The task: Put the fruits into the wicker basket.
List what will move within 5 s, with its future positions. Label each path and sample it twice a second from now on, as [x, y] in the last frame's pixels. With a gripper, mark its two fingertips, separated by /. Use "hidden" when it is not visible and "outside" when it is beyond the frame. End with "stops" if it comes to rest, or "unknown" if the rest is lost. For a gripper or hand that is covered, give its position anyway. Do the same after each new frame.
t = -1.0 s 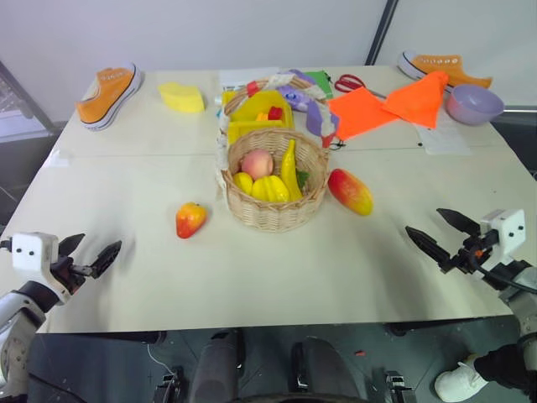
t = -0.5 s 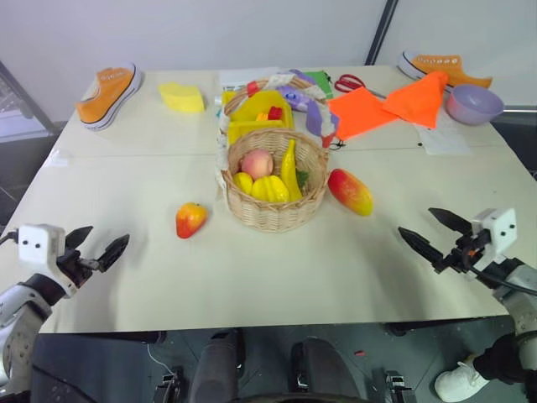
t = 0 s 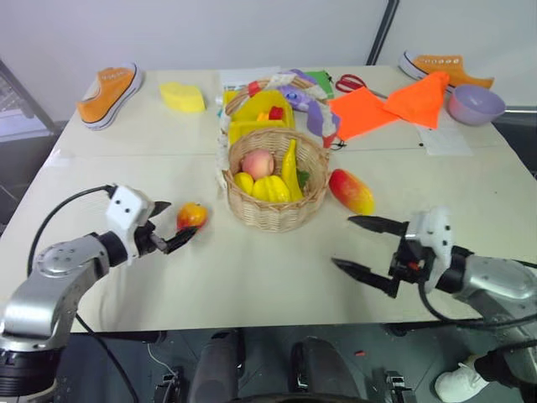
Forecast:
red-yellow pear: [190, 219] [186, 211] [182, 204] [252, 164] [301, 176] [300, 170] [299, 170] [295, 170] [296, 170] [297, 170] [353, 155]
red-yellow mango: [351, 191] [351, 191] [351, 191] [351, 191] [351, 191] [348, 191] [347, 189] [330, 183] [292, 172] [255, 162] [315, 142]
wicker basket: [274, 166] [274, 166] [274, 166] [274, 166] [274, 166] [272, 165] [271, 165] [268, 165] [269, 165] [270, 165] [332, 146]
pink peach: [258, 164] [258, 164] [258, 164] [258, 164] [258, 164] [255, 164] [254, 164] [251, 165] [252, 165] [253, 165] [315, 150]
yellow banana: [289, 171] [289, 171] [289, 171] [289, 171] [289, 171] [283, 171] [282, 171] [279, 171] [280, 171] [281, 171] [337, 159]
yellow bell pepper: [270, 191] [270, 191] [270, 191] [270, 191] [270, 191] [268, 191] [268, 191] [264, 191] [265, 191] [266, 191] [324, 171]
yellow lemon: [243, 183] [243, 183] [243, 183] [243, 183] [243, 183] [240, 183] [239, 183] [237, 183] [238, 183] [238, 184] [298, 164]
left gripper: [172, 203]/[198, 228] [172, 197]/[199, 218] [172, 191]/[200, 209] [243, 145]/[270, 174] [263, 147]/[291, 177] [265, 191]/[284, 231] [252, 189]/[271, 228] [212, 176]/[234, 211] [218, 171]/[242, 206] [225, 166]/[249, 201] [227, 166]/[251, 200]
right gripper: [347, 218]/[331, 259] [335, 220]/[319, 263] [322, 223]/[308, 268] [321, 209]/[307, 256] [357, 186]/[332, 217] [360, 174]/[336, 193] [354, 177]/[334, 197] [341, 163]/[321, 194] [336, 139]/[313, 165] [331, 114]/[305, 136] [383, 113]/[386, 143]

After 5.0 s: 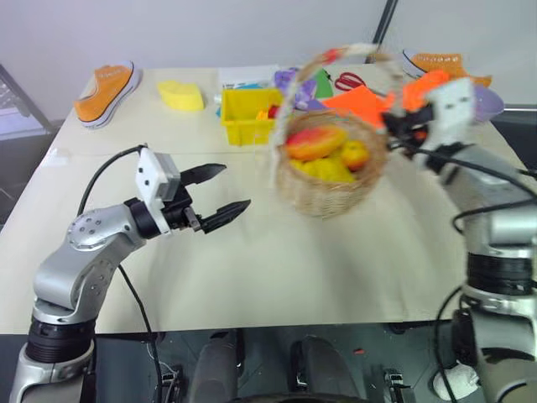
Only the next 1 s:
red-yellow pear: [353, 155] [466, 171] [460, 175]
red-yellow mango: [315, 142] [446, 152] [443, 158]
wicker basket: [332, 146] [439, 149] [435, 151]
pink peach: [315, 150] [422, 151] [419, 151]
yellow banana: [337, 159] [447, 167] [443, 170]
yellow bell pepper: [324, 171] [419, 167] [414, 169]
yellow lemon: [298, 164] [401, 150] [396, 150]
left gripper: [227, 166]/[251, 200] [249, 162]/[271, 198] [200, 181]/[225, 207]
right gripper: [383, 113]/[386, 143] [508, 141]/[500, 149] [500, 192]/[467, 201]

